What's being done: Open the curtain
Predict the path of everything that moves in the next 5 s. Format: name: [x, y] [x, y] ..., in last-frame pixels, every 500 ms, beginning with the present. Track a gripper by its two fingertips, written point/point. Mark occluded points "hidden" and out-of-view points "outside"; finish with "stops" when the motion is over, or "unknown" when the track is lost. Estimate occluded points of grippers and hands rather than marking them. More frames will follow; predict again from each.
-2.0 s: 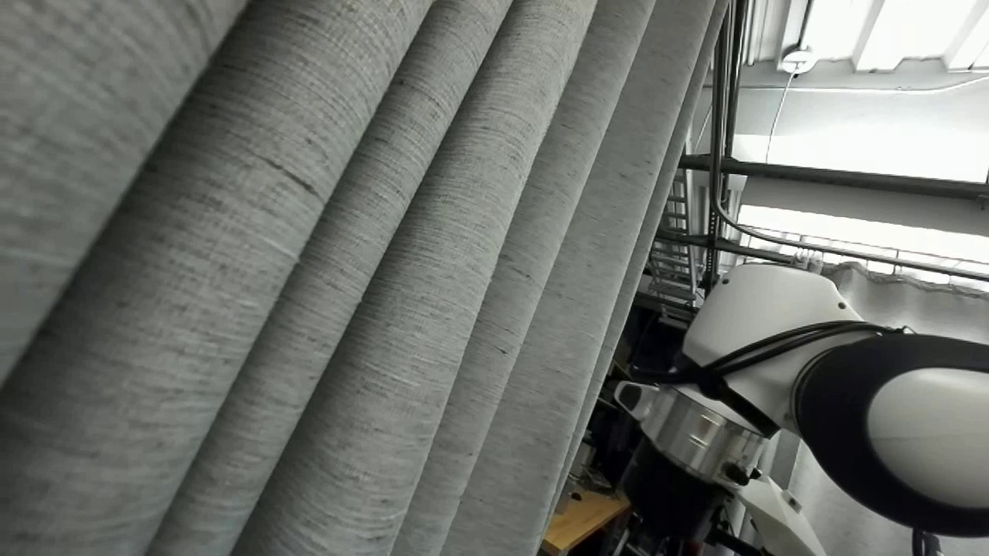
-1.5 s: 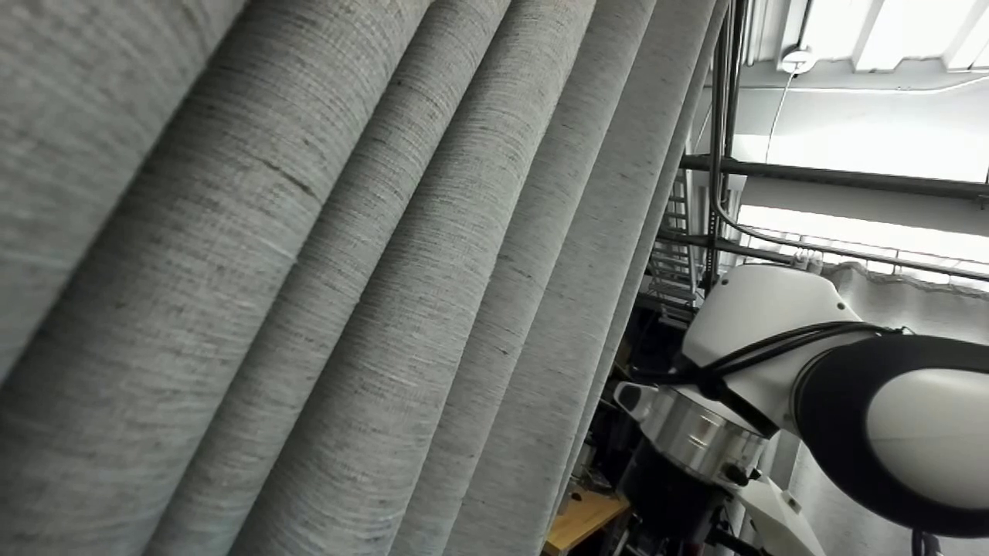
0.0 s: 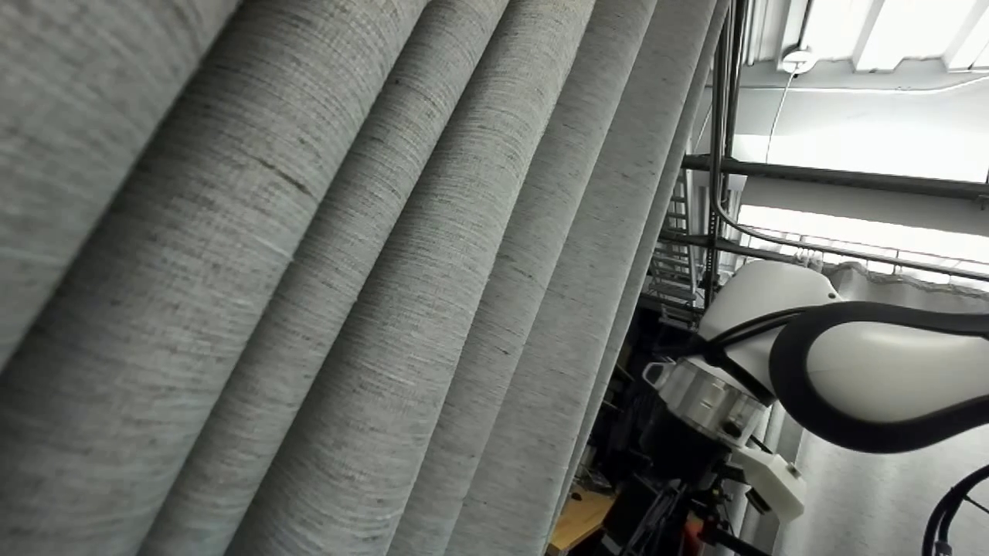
gripper: [631, 545]/outside [674, 524]/[641, 532] [672, 529]/[639, 538] [673, 519]/[643, 526] [631, 456]/[605, 462] [604, 407]/[581, 410] [616, 349]/[592, 346] [624, 312]/[600, 308] [616, 291]/[591, 285] [592, 289]/[582, 287] [556, 263]/[556, 263]

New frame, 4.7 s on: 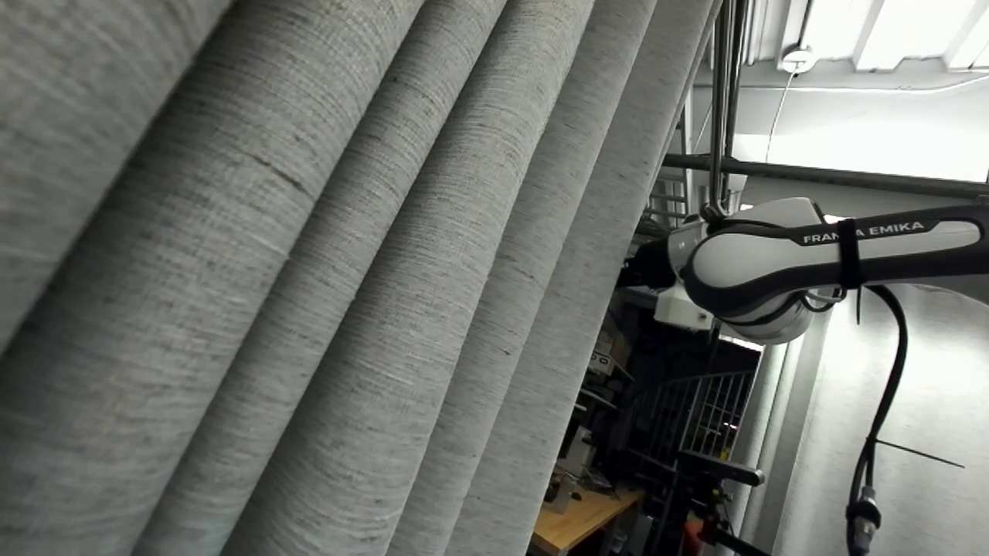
grey pleated curtain: [314, 264] [299, 262] [261, 259] [209, 255] [142, 232] [73, 161] [56, 95] stops
gripper: [585, 284]/[580, 283] [534, 243]/[533, 243] [468, 140]/[467, 140] [387, 32]/[386, 32] outside outside outside outside outside outside outside

